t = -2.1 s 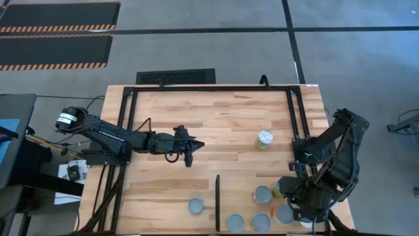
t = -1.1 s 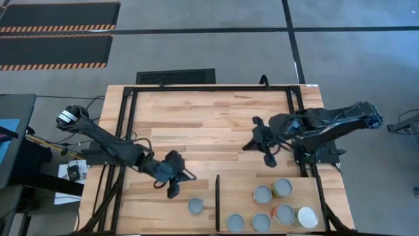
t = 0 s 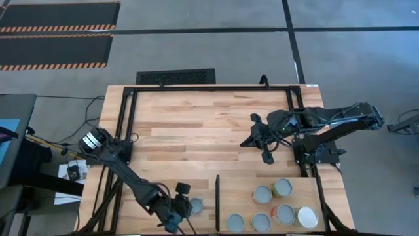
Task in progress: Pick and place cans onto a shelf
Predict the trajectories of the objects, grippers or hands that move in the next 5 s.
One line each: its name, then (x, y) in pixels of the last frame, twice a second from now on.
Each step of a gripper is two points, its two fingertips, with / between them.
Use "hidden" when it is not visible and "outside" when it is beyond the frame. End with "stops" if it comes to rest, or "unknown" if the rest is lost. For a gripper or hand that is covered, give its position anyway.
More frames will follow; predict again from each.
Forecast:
short can with gray lid: (196, 206) (196, 206) (189, 188) (203, 167) (228, 168) (236, 179) (234, 186) (232, 192) stops
robot's left gripper: (192, 207)/(190, 213) (192, 208)/(191, 210) (184, 197)/(184, 197) (197, 169)/(197, 169) (231, 172)/(231, 172) (235, 190)/(235, 190) (233, 198)/(233, 198) (231, 200)/(231, 203) (240, 191)/(240, 192) (245, 188)/(245, 188) (250, 177)/(250, 177)
robot's right gripper: (240, 146)/(240, 146) (239, 142)/(239, 142) (241, 143)/(241, 142) (248, 130)/(248, 129) (253, 122)/(253, 122) (255, 123)/(255, 122) (256, 124)/(256, 123) (256, 124)/(256, 123) (263, 121)/(263, 121) (261, 121)/(261, 121) (266, 124)/(266, 124)

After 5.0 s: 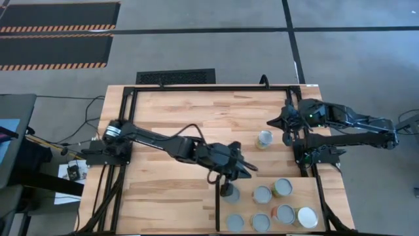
tall yellow can with silver lid: (264, 140) (264, 140) (264, 140) hidden hidden (277, 156) (282, 160) (297, 168) (306, 178) (306, 182) (304, 182)
robot's left gripper: (250, 177)/(250, 177) (222, 160)/(222, 160) (194, 140)/(194, 140) stops
robot's right gripper: (266, 124)/(266, 124) (267, 131)/(267, 131) (265, 146)/(266, 139) (264, 144)/(264, 140) (271, 148)/(271, 148) (282, 156)/(282, 156) (286, 160)/(286, 160) (302, 163)/(302, 163) (316, 179)/(316, 179) (310, 184)/(310, 183) (311, 192)/(311, 188)

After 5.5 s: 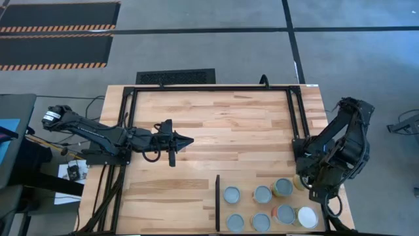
robot's left gripper: (194, 140)/(194, 140) (194, 140)/(194, 140) (194, 143)/(194, 143) (195, 144)/(195, 144) (196, 138)/(196, 138) (196, 139)/(196, 139) (196, 136)/(196, 136) (196, 137)/(196, 137) (192, 137)/(192, 137) (186, 135)/(186, 135) (177, 134)/(177, 134)
robot's right gripper: (309, 184)/(309, 184) (305, 189)/(305, 188) (303, 189)/(303, 188) (267, 158)/(267, 157) (250, 135)/(250, 135) (259, 120)/(259, 119) (262, 115)/(262, 114) (265, 124)/(265, 124) (281, 123)/(281, 123) (269, 125)/(269, 125) (267, 123)/(267, 123)

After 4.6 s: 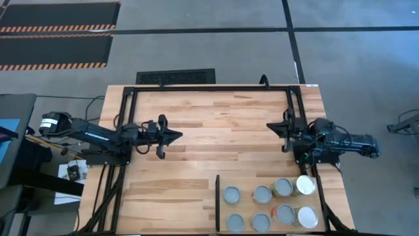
robot's left gripper: (183, 135)/(183, 135) (177, 133)/(177, 133) (168, 129)/(168, 129) (163, 127)/(163, 127) stops

